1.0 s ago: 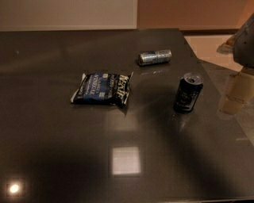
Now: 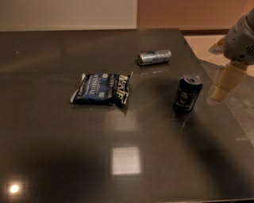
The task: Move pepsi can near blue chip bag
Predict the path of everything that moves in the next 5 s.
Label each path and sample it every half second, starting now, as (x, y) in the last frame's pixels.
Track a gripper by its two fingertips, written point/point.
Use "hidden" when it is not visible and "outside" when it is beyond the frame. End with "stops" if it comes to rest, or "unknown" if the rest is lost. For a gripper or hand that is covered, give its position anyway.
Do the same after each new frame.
dark pepsi can: (188, 94) (188, 94) (188, 94) (188, 94) (186, 94) (179, 94) (164, 91) (152, 88) (143, 85) stops
robot gripper: (212, 102)/(210, 50) (204, 100)/(204, 54) (198, 104)/(196, 61) (192, 108)/(188, 70) (185, 104)/(182, 77) (175, 99)/(174, 79) (160, 96)/(160, 76) (148, 92)/(148, 72) (140, 90)/(139, 70) stops

